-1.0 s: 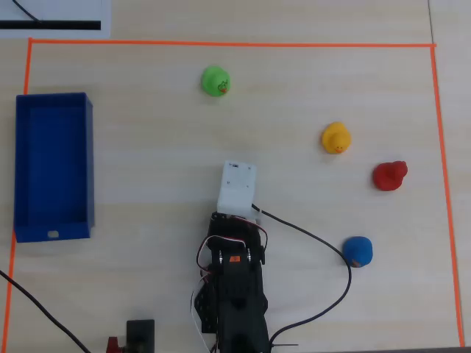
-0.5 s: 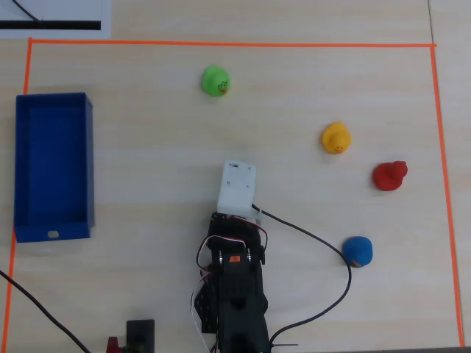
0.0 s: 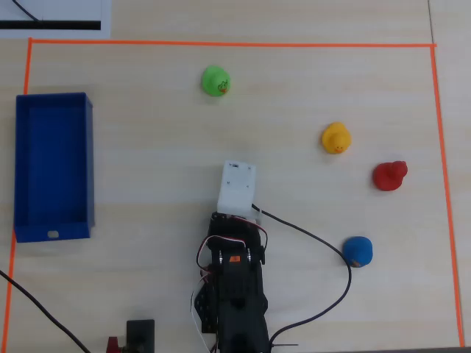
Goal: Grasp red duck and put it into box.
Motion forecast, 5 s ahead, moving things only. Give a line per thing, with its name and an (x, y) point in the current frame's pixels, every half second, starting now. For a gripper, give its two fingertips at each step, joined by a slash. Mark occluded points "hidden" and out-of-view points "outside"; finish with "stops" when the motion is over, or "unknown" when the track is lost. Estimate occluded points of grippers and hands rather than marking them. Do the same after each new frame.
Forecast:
gripper: (230, 217)/(224, 216) (230, 217)/(224, 216) (230, 217)/(224, 216) (266, 186)/(265, 185) (420, 184)/(404, 153) (439, 200)/(421, 160) (429, 191)/(407, 155) (417, 181)/(394, 147) (413, 181)/(391, 148) (408, 181)/(386, 149) (409, 186)/(388, 155)

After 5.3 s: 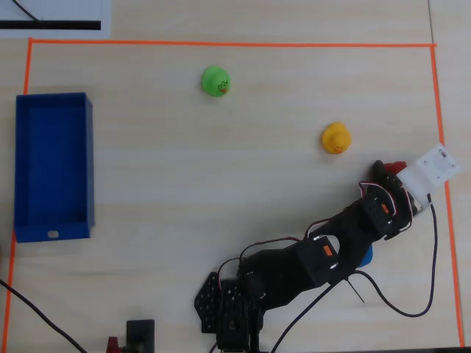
red rubber duck: (389, 176) (328, 158) (266, 141) (201, 129) (120, 142) (39, 154) (43, 151) (47, 147) stops
gripper: (404, 192)/(384, 166) (396, 188)/(392, 182) (368, 147)/(366, 141) (187, 143)/(181, 138) (77, 175)/(69, 173) (47, 165)/(40, 163) (65, 163)/(29, 157) (166, 118)/(166, 118) (220, 161)/(220, 161) (227, 208)/(227, 208) (230, 218)/(230, 218)

